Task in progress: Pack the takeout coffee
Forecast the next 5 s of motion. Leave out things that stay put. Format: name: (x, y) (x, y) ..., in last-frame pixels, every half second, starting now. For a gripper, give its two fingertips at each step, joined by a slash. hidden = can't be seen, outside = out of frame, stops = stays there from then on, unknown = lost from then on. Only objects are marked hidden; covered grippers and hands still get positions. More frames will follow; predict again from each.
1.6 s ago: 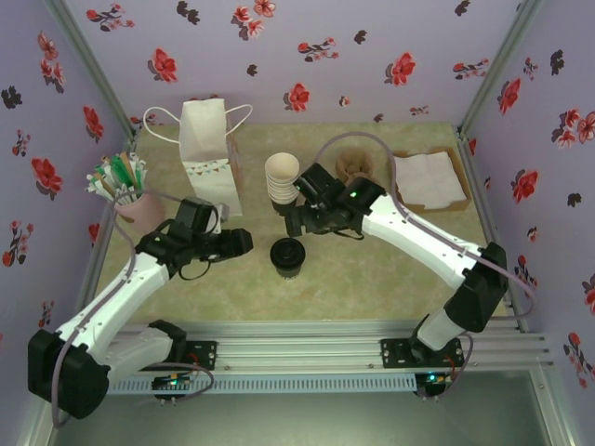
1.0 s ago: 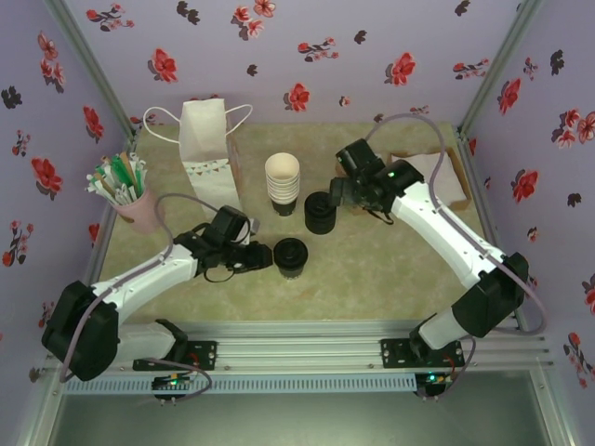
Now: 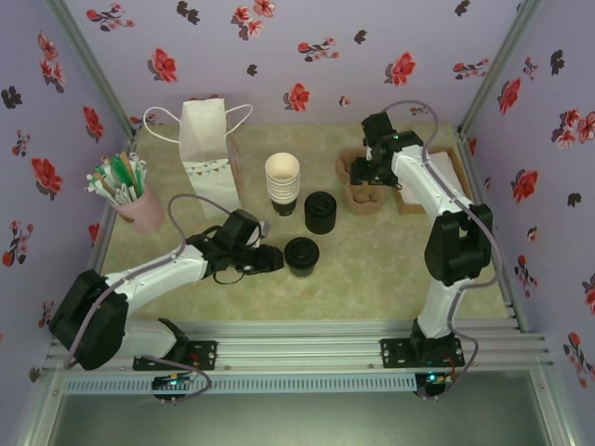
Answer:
brown pulp cup carrier: (360, 180) (360, 180) (360, 180) (360, 180) (360, 180) (360, 180) (361, 180) (367, 180) (373, 181) (379, 183) (381, 186)
robot's left gripper: (272, 266)/(283, 264) (253, 262)/(278, 260) (249, 256)/(278, 254) (249, 256)/(278, 254) (249, 256)/(278, 254) (249, 256)/(278, 254) (249, 255)/(278, 254) (240, 243)/(270, 242) (193, 179)/(233, 179) (161, 151)/(192, 147) (172, 152)/(184, 149)
robot's right gripper: (358, 181)/(379, 181) (353, 177)/(371, 176) (353, 176)/(369, 175) (353, 178)/(368, 177) (353, 177)/(367, 176) (354, 177)/(365, 176) (355, 176)/(365, 175) (358, 163)/(369, 162) (366, 174)/(377, 174) (374, 183)/(385, 184) (376, 188)/(388, 189)

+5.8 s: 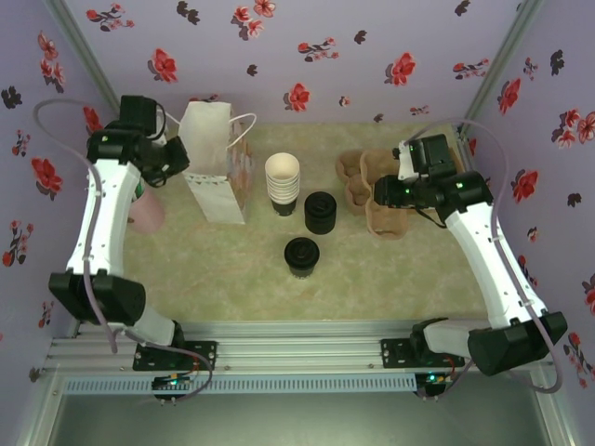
white paper bag: (217, 164) (229, 188) (242, 207) (247, 211) (247, 212) (248, 213) stops
brown pulp cup carrier: (385, 192) (383, 192) (377, 189) (351, 177) (302, 165) (269, 165) (252, 171) (244, 175) stops
robot's left gripper: (182, 165)/(182, 165) (205, 197)/(205, 197) (213, 214)/(213, 214) (222, 228)/(242, 214) (205, 213)/(240, 200) (169, 191)/(203, 175) (176, 193)/(204, 177) (175, 195)/(202, 179) (183, 190)/(205, 176) (188, 191)/(205, 180) (189, 191)/(204, 182)
robot's right gripper: (379, 193)/(391, 193) (377, 193)/(389, 193) (373, 188)/(384, 190) (349, 177)/(359, 179) (302, 166)/(312, 166) (257, 156)/(267, 156) (239, 166)/(250, 167) (240, 178)/(251, 179) (238, 174)/(249, 175) (236, 165)/(245, 166) (235, 171)/(245, 172)

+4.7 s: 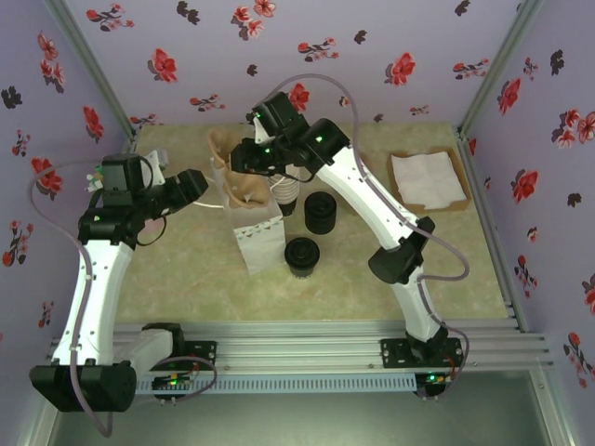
brown pulp cup carrier: (240, 171) (244, 177) (243, 183) (245, 187) (247, 187) (248, 190) (249, 194) (251, 196) (252, 200) (253, 205) (253, 209)
robot's left gripper: (188, 191)/(205, 180) (191, 191)/(203, 183) (192, 192)/(203, 184) (193, 193)/(203, 186) (194, 193)/(203, 187) (195, 195)/(204, 188) (195, 193)/(204, 186) (195, 193)/(205, 186) (198, 194)/(206, 189) (201, 198)/(204, 196) (202, 205)/(205, 202)
robot's right gripper: (234, 167)/(243, 168) (238, 172)/(248, 172) (236, 180)/(246, 180) (239, 184)/(249, 184) (241, 181)/(251, 181) (242, 188)/(251, 187) (243, 191)/(252, 191) (246, 197)/(255, 196) (246, 200)/(255, 198) (244, 202)/(254, 199) (242, 210)/(251, 206)

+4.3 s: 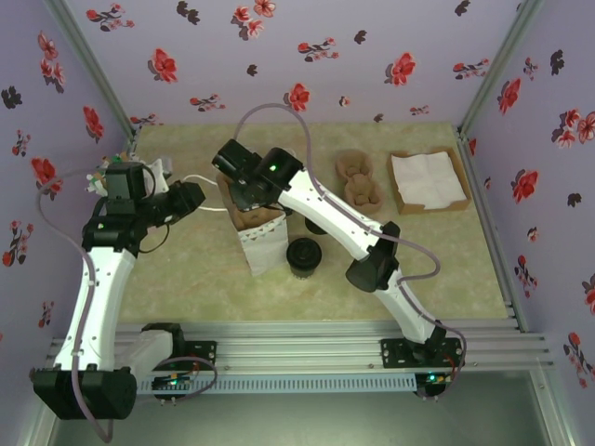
brown pulp cup carrier: (253, 203) (253, 208) (254, 212) (254, 215) (255, 216) hidden hidden hidden (252, 229) stops
robot's left gripper: (201, 194)/(204, 192) (202, 203)/(205, 201) (203, 209)/(206, 206) (203, 209)/(206, 207) (203, 208)/(207, 206) (203, 207)/(207, 205) (203, 208)/(207, 205) (201, 209)/(208, 204) (200, 210)/(208, 203) (196, 209)/(208, 200) (190, 206)/(207, 193)
robot's right gripper: (245, 201)/(255, 198) (242, 207)/(251, 204) (242, 213)/(252, 209) (244, 217)/(253, 213) (243, 223)/(253, 219) (245, 227)/(255, 223) (243, 229)/(257, 223) (238, 230)/(261, 220) (235, 226)/(262, 214) (229, 216)/(257, 205) (228, 210)/(255, 199)

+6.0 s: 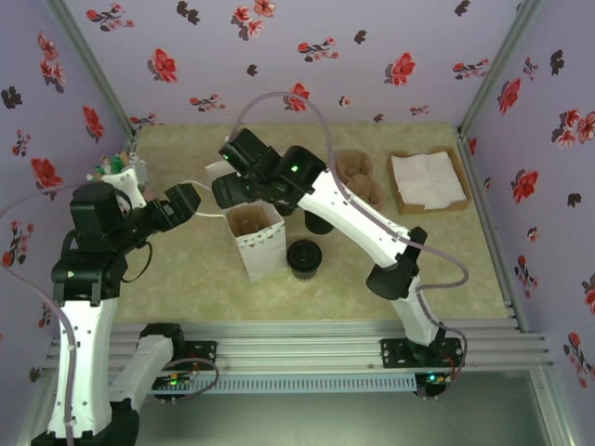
robot's left gripper: (168, 202)/(195, 189) (160, 198)/(189, 187) (158, 213)/(189, 202) (164, 237)/(194, 225) (179, 264)/(206, 249) (203, 285)/(218, 271) (218, 282)/(229, 271) (224, 283)/(239, 271) (217, 278)/(234, 266) stops
robot's right gripper: (224, 193)/(255, 183) (228, 181)/(265, 169) (265, 192)/(303, 177) (313, 211)/(352, 201) (347, 230)/(386, 231) (369, 254)/(399, 257) (334, 256)/(365, 255) (306, 255)/(342, 251) (292, 249)/(328, 245) (289, 251)/(325, 245) (291, 255)/(326, 248)

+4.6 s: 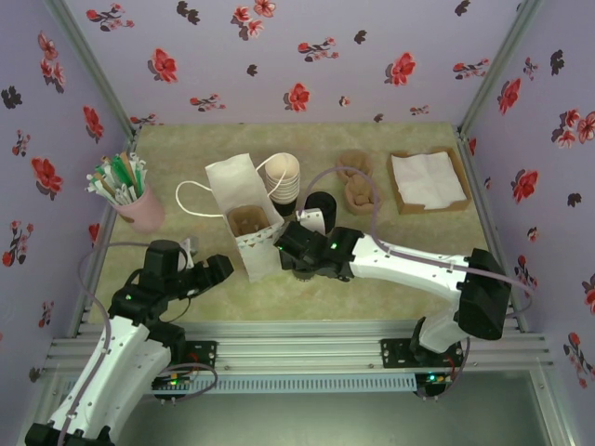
black lidded coffee cup: (304, 259) (304, 259) (305, 260) (310, 261) (317, 263) stops
robot's left gripper: (214, 277)/(232, 266) (214, 277)/(232, 266) (214, 277)/(232, 266) (214, 277)/(232, 266) (214, 277)/(232, 266) (214, 276)/(232, 265) (203, 267)/(225, 257) stops
robot's right gripper: (291, 252)/(326, 246) (291, 256)/(326, 249) (296, 260)/(331, 252) (303, 262)/(338, 254) (309, 267)/(345, 258) (316, 272)/(351, 263) (315, 269)/(352, 260) (302, 268)/(336, 253) (310, 265)/(344, 249) (315, 253)/(348, 238) (313, 265)/(341, 252)

